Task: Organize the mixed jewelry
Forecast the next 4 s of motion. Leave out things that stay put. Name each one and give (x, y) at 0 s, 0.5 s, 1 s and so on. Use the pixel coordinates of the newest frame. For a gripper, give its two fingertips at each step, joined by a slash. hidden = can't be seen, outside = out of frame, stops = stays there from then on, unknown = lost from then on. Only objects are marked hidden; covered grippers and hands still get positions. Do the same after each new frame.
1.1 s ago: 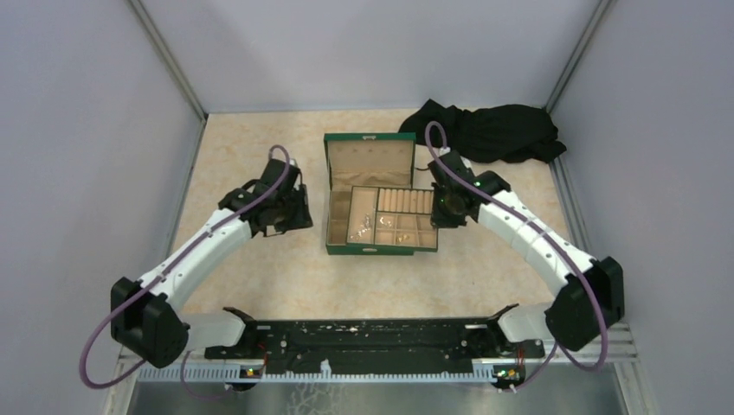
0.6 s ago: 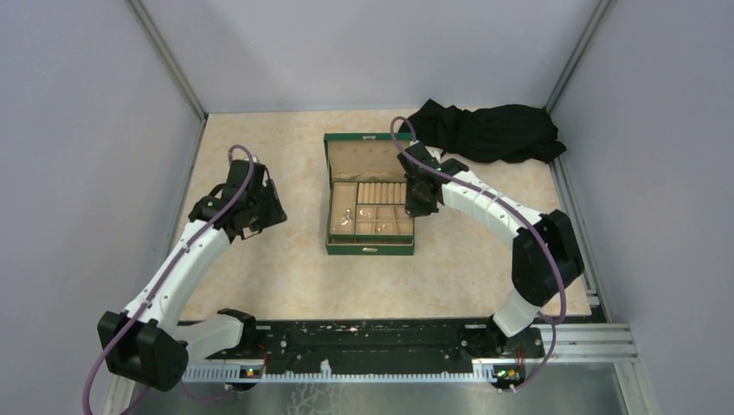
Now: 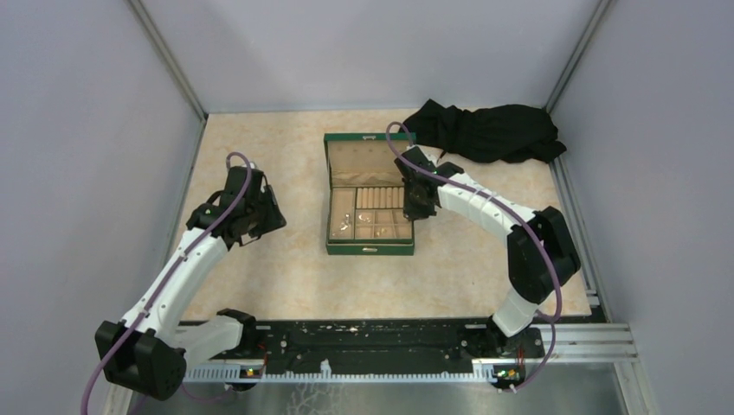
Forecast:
green jewelry box: (369, 194) (369, 194) (369, 194) (369, 194) (369, 196) (369, 209) (369, 219) stops
robot's left gripper: (271, 227)/(285, 221) (272, 229)/(286, 224) (274, 219)/(288, 214) (282, 194)/(298, 189) (300, 117)/(316, 109) (309, 121)/(325, 114) (339, 219)/(353, 219) (333, 229)/(351, 229) (295, 122)/(332, 124)
robot's right gripper: (411, 218)/(411, 218) (410, 220)/(410, 220) (400, 220)/(410, 220) (409, 187)/(421, 188) (411, 132)/(420, 137) (384, 173)/(392, 176) (393, 208)/(398, 208) (398, 226)/(409, 226) (426, 101)/(469, 108)

